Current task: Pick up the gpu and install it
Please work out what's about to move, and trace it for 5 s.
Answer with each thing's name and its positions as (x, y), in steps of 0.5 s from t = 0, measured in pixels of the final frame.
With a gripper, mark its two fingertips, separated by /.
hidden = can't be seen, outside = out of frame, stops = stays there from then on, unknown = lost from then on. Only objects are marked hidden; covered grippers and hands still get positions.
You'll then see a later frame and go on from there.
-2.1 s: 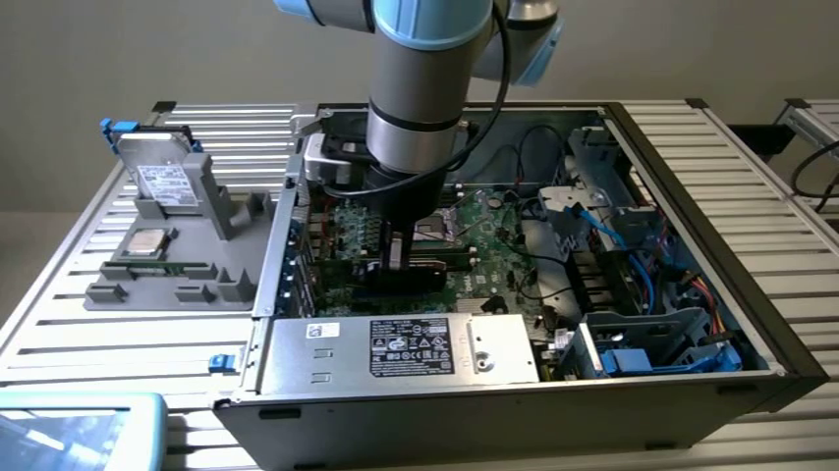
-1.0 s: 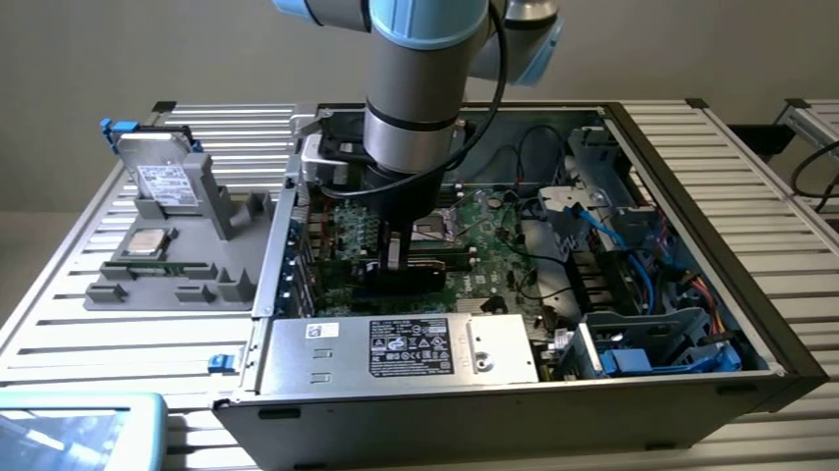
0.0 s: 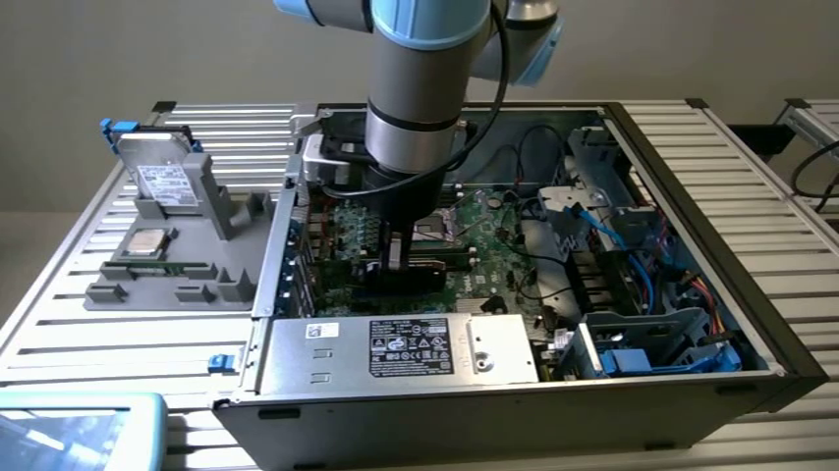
gripper: (386, 270)/(385, 283) (385, 271)/(384, 283) (384, 271)/(384, 283) (384, 271)/(383, 283) (384, 271)/(383, 283) (384, 271)/(383, 283) (389, 266)/(389, 282) (390, 255)/(389, 271) (390, 242)/(389, 258) stops

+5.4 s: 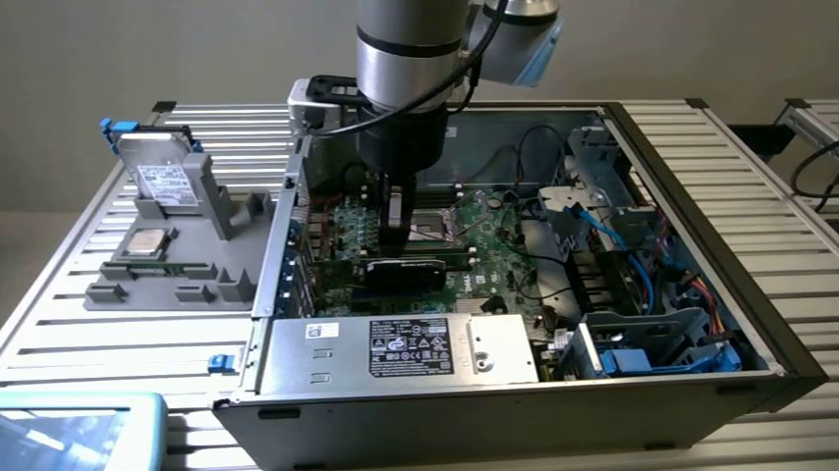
gripper: (390, 236)/(389, 253) (390, 240)/(389, 249) (389, 244)/(388, 245) (383, 247)/(383, 248) (379, 247)/(379, 248) (376, 247)/(376, 248) (376, 251)/(376, 252) (376, 255)/(376, 256) stops

